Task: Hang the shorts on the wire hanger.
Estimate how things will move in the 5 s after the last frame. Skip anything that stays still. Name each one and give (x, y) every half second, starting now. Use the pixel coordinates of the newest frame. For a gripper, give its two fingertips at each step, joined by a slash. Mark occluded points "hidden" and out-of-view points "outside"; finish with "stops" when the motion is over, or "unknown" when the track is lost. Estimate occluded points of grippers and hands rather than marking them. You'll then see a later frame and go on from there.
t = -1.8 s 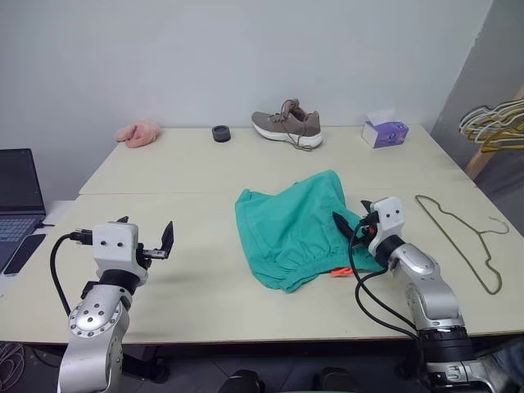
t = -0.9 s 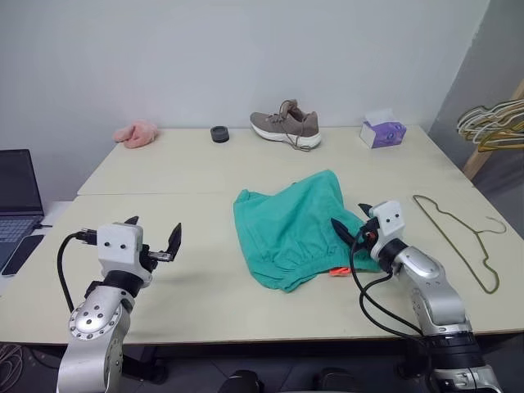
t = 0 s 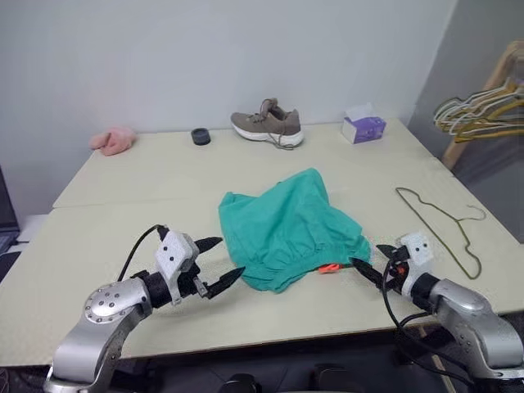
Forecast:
teal shorts: (289, 232) (285, 232) (278, 223) (273, 216) (270, 217) (270, 216) (272, 214) (268, 213) (263, 217) (262, 228) (265, 200)
olive green wire hanger: (446, 228) (444, 226) (440, 223) (437, 221) (435, 220) (434, 221) (436, 222) (434, 221) (425, 218) (421, 215) (422, 215)
left gripper: (223, 239)/(246, 267) (220, 250)/(242, 279) (221, 252)/(243, 282) (221, 243)/(244, 272) (201, 243)/(224, 270) (178, 247)/(202, 273) (173, 239)/(197, 264) (180, 222)/(203, 248) (196, 228)/(200, 250) (189, 274)/(190, 279) (194, 190)/(195, 195)
right gripper: (349, 258)/(376, 246) (347, 251)/(361, 245) (342, 216)/(346, 212) (344, 204)/(344, 184) (322, 251)/(317, 214) (288, 276)/(285, 244) (286, 262)/(286, 248) (288, 251)/(289, 245) (288, 251)/(287, 244) (309, 251)/(309, 245) (311, 185)/(311, 180)

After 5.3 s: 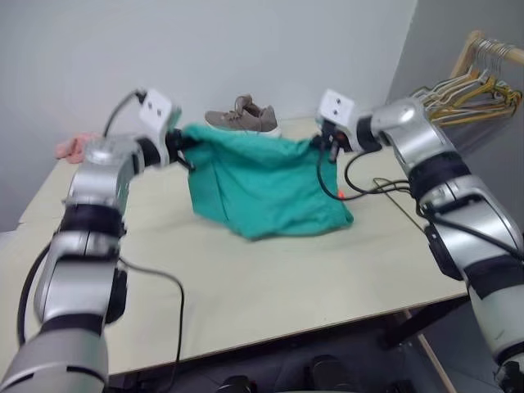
teal shorts: (266, 183) (218, 37) (233, 212) (250, 258) (257, 272) (259, 274) (256, 278) (249, 291) (246, 291) (239, 294) (236, 296)
olive green wire hanger: (423, 214) (408, 202) (399, 204) (419, 216) (415, 215) (415, 215) (413, 213) (409, 211) (402, 208) (387, 204) (376, 200)
left gripper: (197, 140)/(198, 144) outside (161, 263)/(161, 268) (181, 337)/(182, 340) (188, 351)/(190, 366) (197, 324)/(199, 386) (204, 311)/(200, 368) (229, 241)/(240, 285) (251, 215)/(261, 258) (263, 209)/(271, 252) (253, 204)/(264, 241)
right gripper: (311, 146)/(312, 141) (273, 23)/(274, 18) (279, 227)/(278, 222) (318, 278)/(318, 275) (330, 302)/(324, 290) (349, 320)/(326, 275) (334, 270)/(338, 231) (344, 249)/(356, 218) (398, 217)/(421, 210) (398, 224)/(416, 217) (396, 225)/(402, 221)

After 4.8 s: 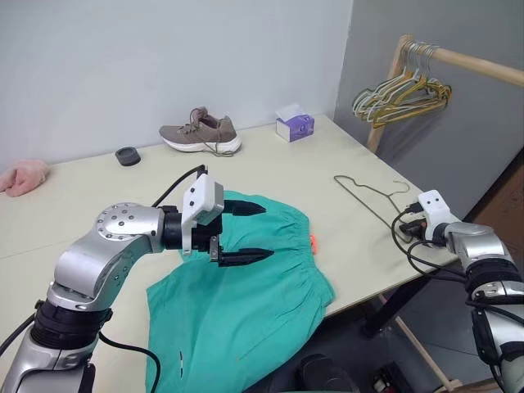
olive green wire hanger: (382, 204) (368, 195) (317, 199) (256, 207) (249, 204) (251, 207) (254, 213) (264, 225) (268, 230) (281, 229) (342, 230)
left gripper: (267, 210)/(274, 252) (231, 193)/(248, 225) (217, 208)/(232, 232) (208, 231)/(219, 248) (217, 247)/(224, 258) (218, 248)/(222, 253) (216, 243)/(219, 248) (221, 247)/(223, 252) (223, 249)/(224, 254) (223, 242)/(228, 262) (215, 233)/(224, 260)
right gripper: (399, 228)/(405, 223) (393, 220)/(396, 217) (354, 204)/(355, 201) (306, 187)/(306, 183) (300, 184)/(300, 180) (305, 198)/(308, 182) (313, 220)/(321, 185) (304, 250)/(310, 216) (304, 254)/(306, 243) (318, 260)/(319, 256) (364, 275)/(365, 271)

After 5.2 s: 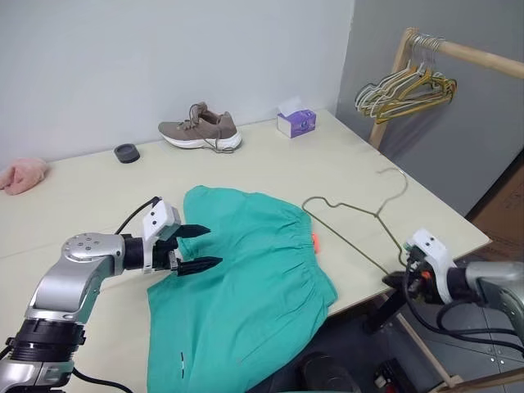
olive green wire hanger: (366, 231) (354, 246) (337, 250) (348, 243) (347, 244) (342, 242) (315, 220) (287, 214) (270, 226) (262, 223) (262, 208)
left gripper: (211, 230)/(223, 260) (216, 226)/(228, 258) (214, 226)/(226, 258) (210, 223)/(224, 254) (205, 218)/(220, 249) (202, 218)/(219, 248) (196, 200)/(215, 227) (199, 188)/(215, 219) (214, 203)/(222, 237) (214, 216)/(223, 238) (217, 228)/(223, 237)
right gripper: (382, 281)/(384, 278) (380, 305)/(382, 301) (372, 298)/(373, 294) (369, 294)/(371, 290) (358, 294)/(360, 291) (350, 290)/(353, 287) (330, 265)/(332, 262) (317, 254)/(319, 251) (313, 256)/(314, 252) (322, 259)/(323, 246) (359, 269)/(358, 238)

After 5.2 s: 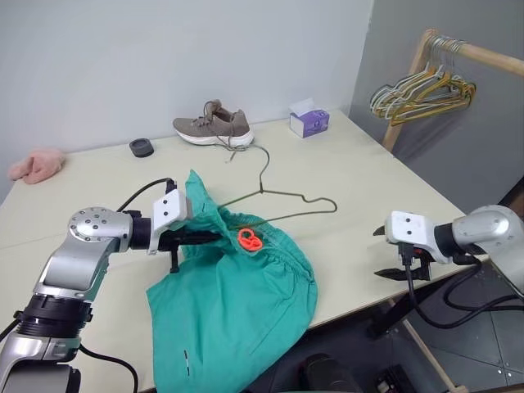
teal shorts: (231, 286) (229, 286) (228, 286) (234, 283) (244, 283) (255, 284) (265, 285) (270, 285) (274, 286) (278, 287) (281, 282)
olive green wire hanger: (262, 202) (260, 194) (261, 193) (254, 183) (251, 194) (250, 209) (248, 225) (256, 230) (265, 233) (273, 237) (284, 228)
left gripper: (219, 233)/(223, 237) (221, 228)/(224, 231) (222, 227)/(226, 230) (220, 225)/(223, 229) (212, 232)/(215, 236) (203, 241)/(206, 245) (194, 251)/(196, 254) (204, 252)/(206, 255) (215, 256)/(218, 260) (227, 260)/(229, 264) (215, 240)/(222, 248)
right gripper: (374, 273)/(373, 235) (309, 280)/(322, 254) (291, 292)/(306, 266) (299, 264)/(305, 257) (308, 251)/(311, 248) (316, 244)/(318, 241) (324, 237)/(326, 234) (328, 242)/(330, 233) (330, 246)/(332, 230) (332, 250)/(335, 228) (334, 252)/(337, 235)

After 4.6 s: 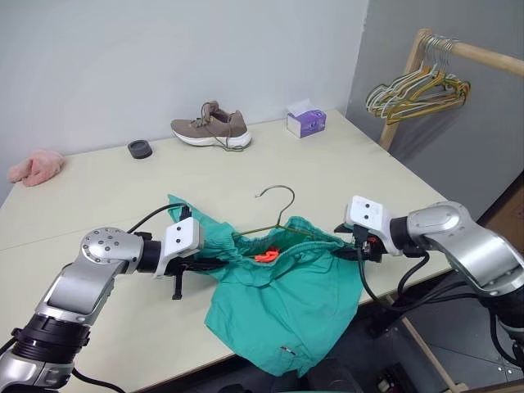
teal shorts: (278, 287) (282, 281) (286, 276) (299, 269) (400, 253) (480, 222) (506, 203) (497, 205) (499, 211) (506, 209) (490, 221)
olive green wire hanger: (273, 237) (287, 226) (301, 214) (329, 202) (448, 189) hidden hidden hidden hidden hidden hidden
left gripper: (227, 260)/(229, 264) (212, 235)/(220, 244) (196, 210)/(211, 225) (203, 195)/(219, 217) (280, 184)/(295, 218) (332, 173)/(348, 214) (341, 162)/(361, 204) (368, 163)/(389, 206) (381, 167)/(402, 210) (338, 168)/(359, 204) (278, 162)/(305, 189)
right gripper: (331, 253)/(334, 231) (334, 251)/(337, 236) (338, 249)/(340, 241) (355, 249)/(357, 246) outside outside outside outside outside (510, 137)/(514, 129) (493, 156)/(503, 143)

